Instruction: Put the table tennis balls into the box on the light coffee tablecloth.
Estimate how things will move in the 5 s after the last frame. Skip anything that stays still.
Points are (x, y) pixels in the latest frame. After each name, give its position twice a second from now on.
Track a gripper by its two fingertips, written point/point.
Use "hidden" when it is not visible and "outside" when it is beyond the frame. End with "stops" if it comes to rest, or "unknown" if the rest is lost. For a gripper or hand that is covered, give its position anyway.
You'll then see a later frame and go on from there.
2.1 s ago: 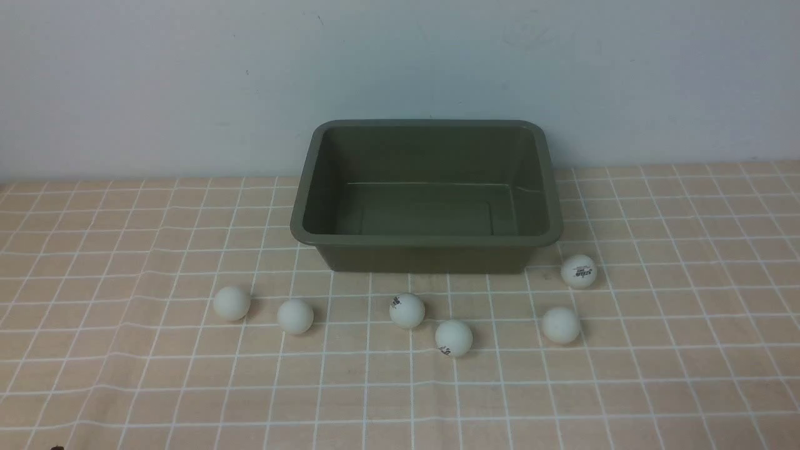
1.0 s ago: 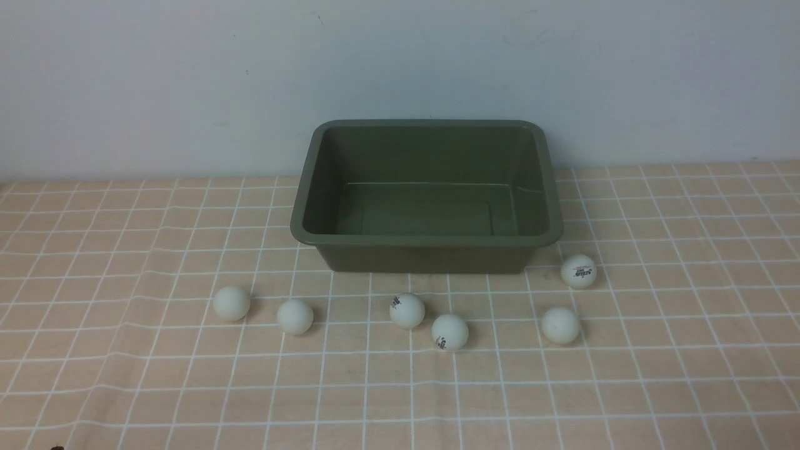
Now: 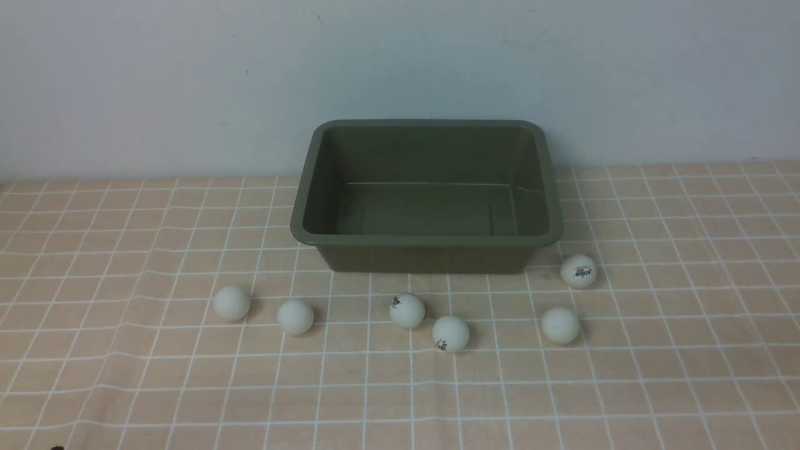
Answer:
robot's left gripper: outside outside outside/(64, 446) (10, 419)/(49, 404) (4, 415)/(43, 399) outside/(18, 373) (2, 344)/(65, 356) (35, 329)/(94, 347) (42, 321)/(100, 340) (45, 325)/(103, 345) (53, 337)/(109, 358)
robot's right gripper: outside outside outside outside outside outside (798, 381)/outside (698, 265)/(743, 241) (631, 230)/(656, 210) (594, 248)/(612, 228) (568, 264)/(585, 241)

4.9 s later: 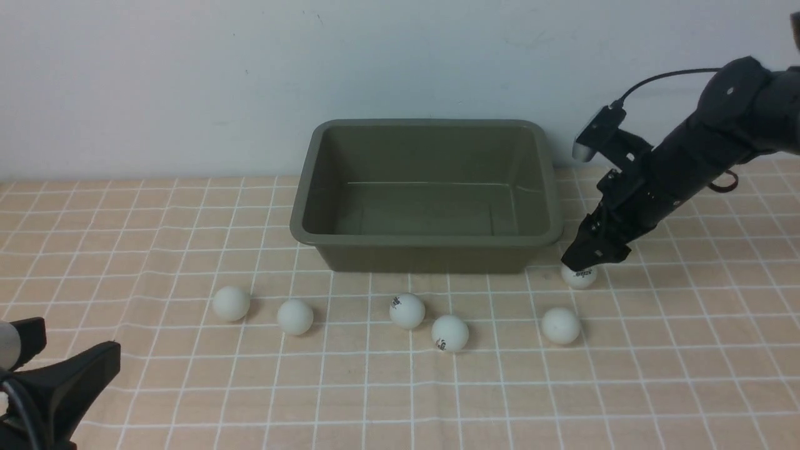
white table tennis ball: (579, 271) (581, 270) hidden (496, 159) (472, 228) (444, 199) (423, 185) (411, 187) (400, 186) (393, 184) (402, 186)
white table tennis ball: (561, 325) (561, 325) (561, 325) (561, 325) (561, 325) (561, 325) (561, 325) (561, 325) (561, 325) hidden (645, 219)
robot's left gripper: (51, 334)/(108, 355) (57, 344)/(113, 366) (58, 346)/(113, 368) (60, 350)/(115, 372) (66, 362)/(120, 385) (66, 362)/(120, 386) (66, 362)/(120, 385) (69, 368)/(122, 392) (72, 375)/(125, 399) stops
robot's right gripper: (569, 263)/(586, 240) (568, 276)/(583, 260) (601, 190)/(618, 177) (489, 159)/(503, 145) (519, 117)/(545, 96) (651, 21)/(691, 6) (609, 166)/(644, 162) (554, 291)/(589, 277) (553, 321)/(587, 309) (551, 333)/(581, 322) (634, 251)/(666, 241)

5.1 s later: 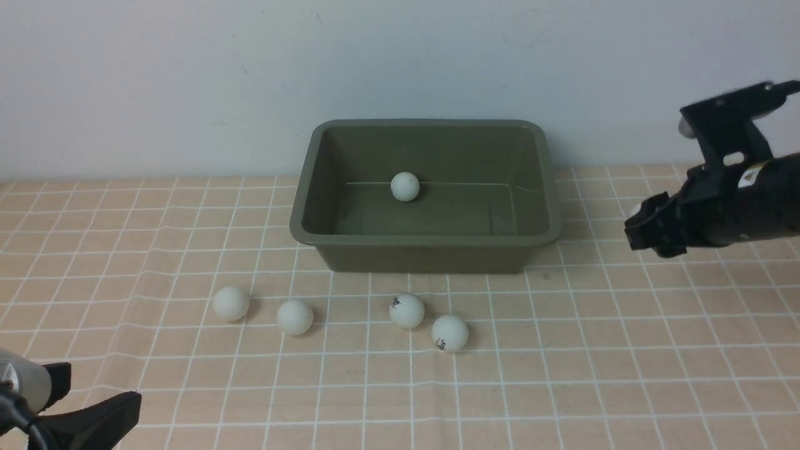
white table tennis ball: (645, 219) (512, 156) (485, 226) (454, 202) (434, 186) (437, 182) (457, 182) (476, 181) (471, 182) (457, 186) (447, 186)
white table tennis ball: (450, 334) (450, 334) (450, 334) (450, 334) (450, 334) (450, 334) hidden hidden hidden (475, 211) hidden
robot's left gripper: (74, 380)/(126, 405) (76, 386)/(128, 411) (78, 390)/(130, 416) (78, 390)/(130, 416) (78, 390)/(130, 416) (86, 412)/(136, 441) (87, 418)/(136, 447) stops
robot's right gripper: (635, 231)/(667, 220) (506, 168)/(533, 159) (485, 161)/(515, 149) (583, 33)/(627, 6) (502, 262)/(538, 237) (475, 334)/(507, 306) (454, 353)/(483, 325) (430, 344)/(457, 317) (452, 328)/(473, 304) (463, 204)/(490, 184) (479, 163)/(507, 150)

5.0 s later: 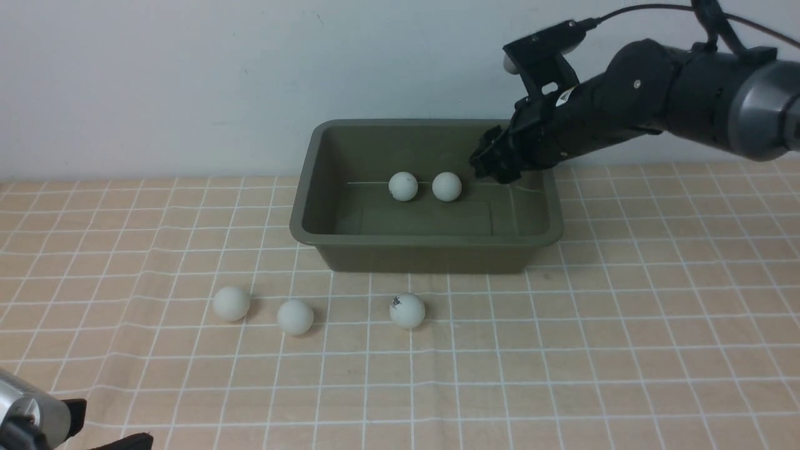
white table tennis ball: hidden (474, 213) (450, 203) (428, 199) (426, 199) (433, 200) stops
white table tennis ball: (231, 302) (231, 302) (231, 302) (231, 302) (231, 302) (231, 302) (231, 302) (230, 302) (228, 298) (228, 283) (309, 258)
robot's left gripper: (87, 418)/(136, 447) (87, 418)/(136, 447) (84, 406)/(134, 435) (71, 372)/(123, 398) (90, 335)/(140, 352) (157, 225)/(192, 246) (181, 256)/(202, 278) (215, 283)/(237, 299) (221, 284)/(243, 299) (227, 286)/(244, 297) (301, 155)/(316, 166)
robot's right gripper: (480, 163)/(507, 151) (498, 75)/(540, 51) outside outside outside outside outside outside outside stops

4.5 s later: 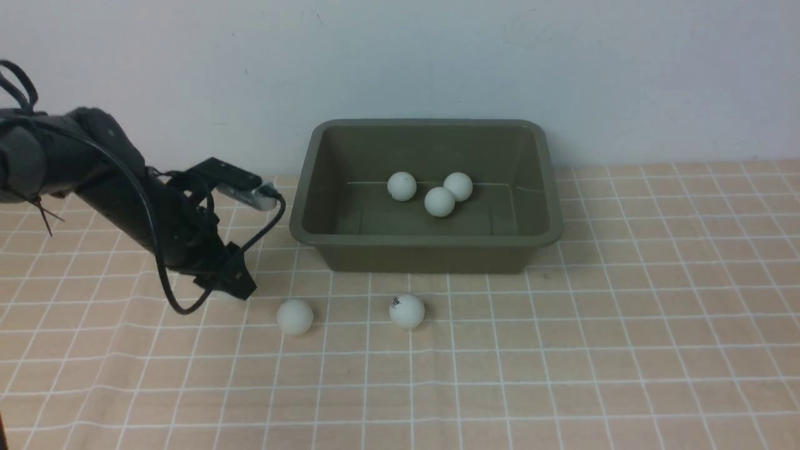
white table tennis ball: (228, 283) (315, 256) (383, 241) (421, 245) (448, 245) (463, 246) stops
white table tennis ball: (295, 316) (295, 316) (295, 316) (295, 316) (295, 316) (295, 316) (294, 316) (291, 316) hidden (305, 200) (327, 209)
robot's left gripper: (228, 281)/(245, 292) (310, 157)/(326, 168) (296, 121)/(326, 147) (209, 70)/(248, 93) (202, 155)/(219, 174) (233, 233)/(245, 252) (263, 275)/(278, 295) (283, 299)/(298, 316) (283, 314)/(298, 331) (277, 276)/(287, 291) (320, 188)/(332, 204)

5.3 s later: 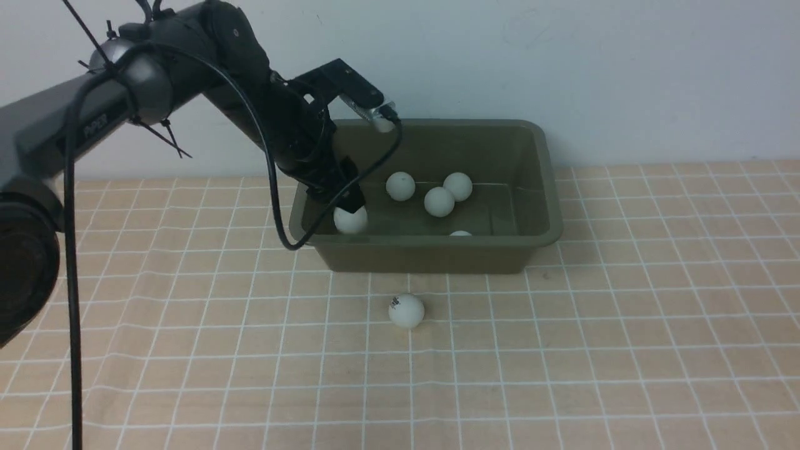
robot's left gripper: (336, 182)/(356, 203) (309, 75)/(337, 92) (289, 209)/(317, 224) (370, 303)/(401, 317) (420, 331)/(449, 345) (377, 294)/(400, 309) (385, 245)/(411, 258) (384, 261)/(418, 280) (387, 289)/(421, 307) (397, 297)/(429, 315) (399, 304)/(431, 322)

